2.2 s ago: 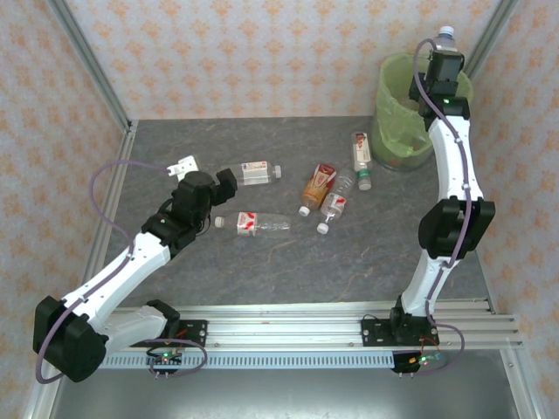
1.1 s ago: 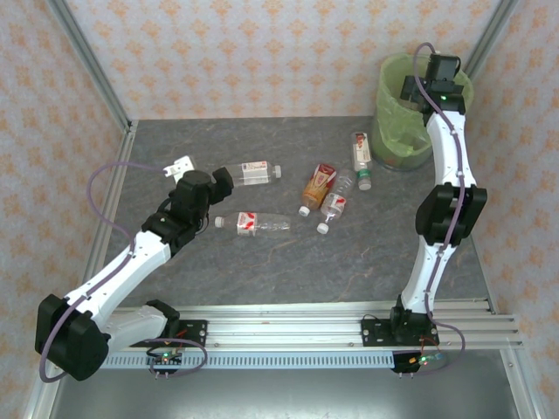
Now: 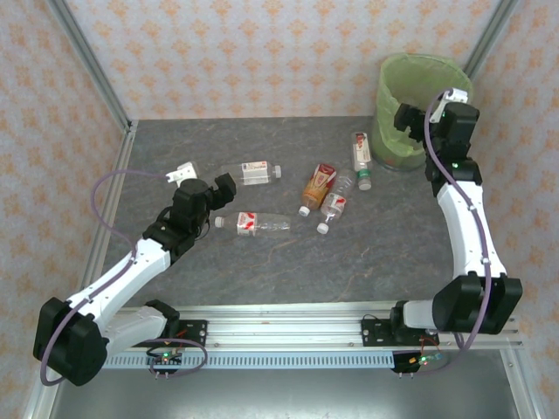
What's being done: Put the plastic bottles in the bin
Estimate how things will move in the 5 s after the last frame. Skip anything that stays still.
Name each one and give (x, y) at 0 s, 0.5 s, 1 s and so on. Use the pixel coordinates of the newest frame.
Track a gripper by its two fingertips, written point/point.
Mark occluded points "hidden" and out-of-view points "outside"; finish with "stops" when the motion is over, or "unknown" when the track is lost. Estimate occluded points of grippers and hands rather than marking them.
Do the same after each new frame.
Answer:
white-label bottle with green neck: (362, 159) (362, 159) (362, 159) (362, 159) (362, 159) (362, 159) (362, 159) (361, 153) (361, 147) (360, 139) (359, 119)
robot's right gripper: (406, 108)/(440, 118) (381, 137)/(413, 145) (372, 175)/(401, 185) (363, 190)/(387, 198) (359, 177)/(378, 183) (355, 175)/(371, 179) (354, 177)/(370, 180) (354, 178)/(365, 179) (356, 172)/(367, 173) (354, 161)/(366, 163) (350, 146)/(361, 147)

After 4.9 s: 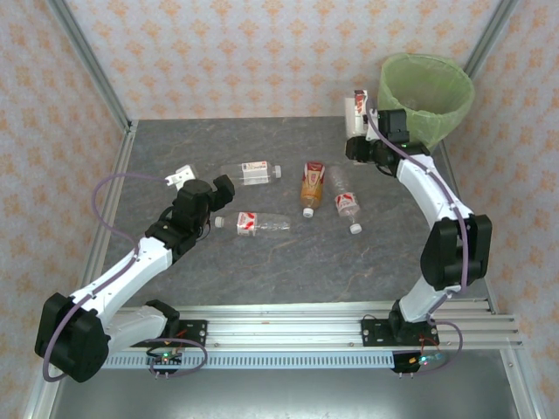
white-label bottle with green neck: (358, 123) (368, 92) (411, 62) (423, 61) (435, 60) hidden hidden hidden hidden hidden hidden
robot's left gripper: (195, 194)/(223, 180) (193, 193)/(221, 179) (187, 195)/(215, 180) (187, 197)/(215, 181) (194, 196)/(221, 181) (194, 198)/(222, 183) (193, 199)/(221, 184) (197, 201)/(225, 188) (205, 204)/(231, 188) (212, 212)/(234, 191) (221, 222)/(240, 197)
robot's right gripper: (350, 148)/(361, 149) (359, 122)/(371, 122) (398, 95)/(412, 96) (425, 92)/(440, 92) (431, 92)/(445, 91) (434, 91)/(463, 90) (431, 89)/(468, 89) (429, 81)/(468, 86) (393, 104)/(429, 109) (342, 134)/(372, 135) (335, 158)/(363, 159)

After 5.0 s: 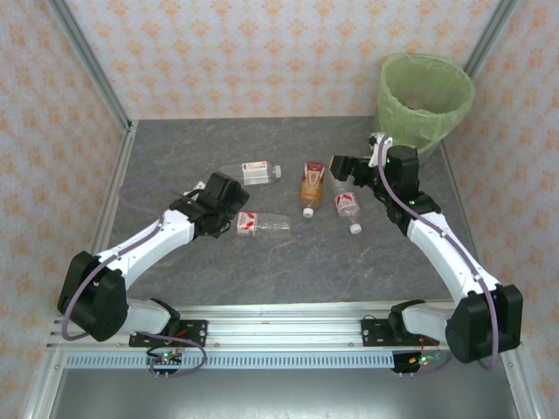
clear bottle with red label: (254, 224) (254, 224) (254, 224) (254, 224) (255, 224) (254, 222) (255, 219) (262, 209) (269, 201) (274, 199) (275, 198)
robot's left gripper: (221, 222)/(240, 197) (225, 230)/(240, 202) (218, 230)/(226, 204) (218, 230)/(223, 209) (221, 227)/(224, 214) (221, 223)/(223, 215) (222, 205)/(226, 197) (240, 178)/(247, 173) (262, 163)/(269, 160) (268, 161)/(275, 158) (270, 159)/(277, 157)
robot's right gripper: (335, 158)/(362, 159) (338, 157)/(365, 158) (340, 157)/(367, 158) (340, 159)/(367, 160) (341, 161)/(369, 162) (341, 162)/(369, 164) (331, 168)/(358, 171) (300, 187)/(325, 186) (275, 207)/(295, 201) (264, 220)/(281, 212) (265, 216)/(276, 211)

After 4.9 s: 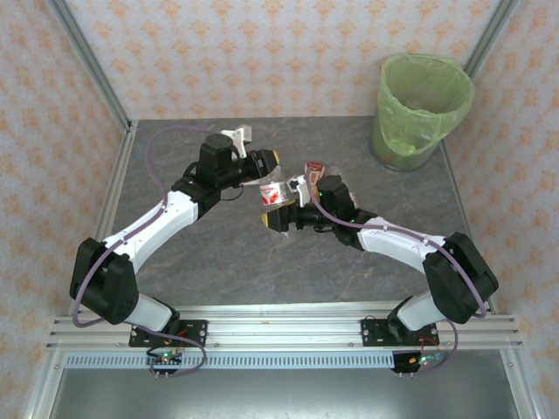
clear bottle with red label: (275, 198) (276, 198) (277, 197) (283, 193) (295, 178) (315, 151) (356, 100) (403, 59) (419, 54) (420, 52) (427, 60)
robot's left gripper: (270, 159)/(277, 157) (270, 158)/(277, 156) (266, 157)/(283, 151) (249, 149)/(273, 142) (219, 163)/(248, 154) (206, 171)/(236, 161) (198, 180)/(228, 168) (194, 184)/(224, 171) (190, 183)/(220, 168) (192, 184)/(222, 170) (196, 186)/(226, 172)
robot's right gripper: (264, 217)/(277, 210) (266, 215)/(274, 211) (267, 213)/(274, 209) (274, 214)/(283, 210) (284, 204)/(294, 199) (305, 169)/(317, 166) (341, 118)/(355, 117) (394, 67)/(410, 67) (415, 52)/(431, 51) (412, 65)/(427, 63) (421, 75)/(437, 75)

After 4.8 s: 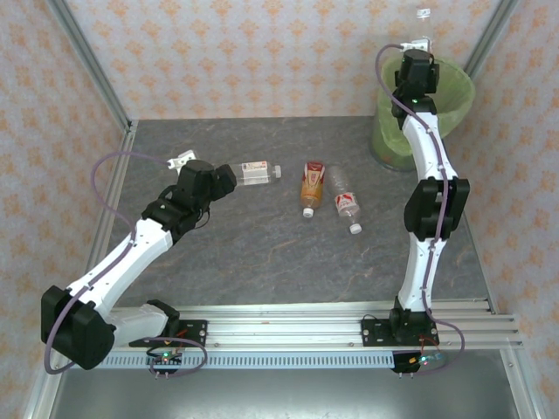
clear bottle with red label: (420, 51) (436, 71) hidden (412, 107) stops
robot's left gripper: (194, 186)/(224, 172) (199, 185)/(229, 172) (201, 186)/(230, 172) (202, 182)/(233, 175) (201, 169)/(233, 170) (212, 163)/(240, 172) (224, 163)/(244, 183) (226, 160)/(239, 182) (227, 165)/(238, 186) (233, 173)/(240, 191) (234, 173)/(241, 189)
robot's right gripper: (417, 69)/(431, 68) (430, 71)/(458, 73) (418, 66)/(453, 69) (415, 66)/(452, 70) (390, 67)/(427, 68) (378, 95)/(411, 101) (376, 126)/(406, 131) (376, 143)/(405, 149) (376, 145)/(405, 152) stops

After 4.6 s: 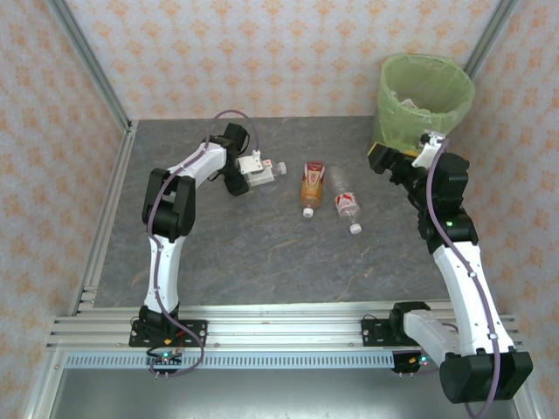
square clear bottle with white label: (256, 174) (258, 165) (260, 156) (269, 166) (286, 179) (305, 185) (307, 185) (308, 185) (307, 185) (309, 183) (314, 181)
robot's left gripper: (233, 173)/(240, 190) (234, 175)/(243, 190) (235, 167)/(248, 179) (253, 184)/(269, 193) (272, 197)/(290, 206) (285, 203)/(303, 213) (290, 201)/(308, 212) (291, 201)/(309, 213) (290, 203)/(308, 214) (286, 194)/(313, 212) (262, 185)/(292, 196)
robot's right gripper: (377, 145)/(405, 153) (375, 149)/(403, 157) (371, 156)/(396, 165) (352, 163)/(375, 169) (323, 171)/(346, 177) (315, 167)/(336, 178) (306, 169)/(321, 175) (306, 171)/(315, 173) (306, 172)/(315, 174) (310, 169)/(319, 172) (316, 167)/(326, 170)

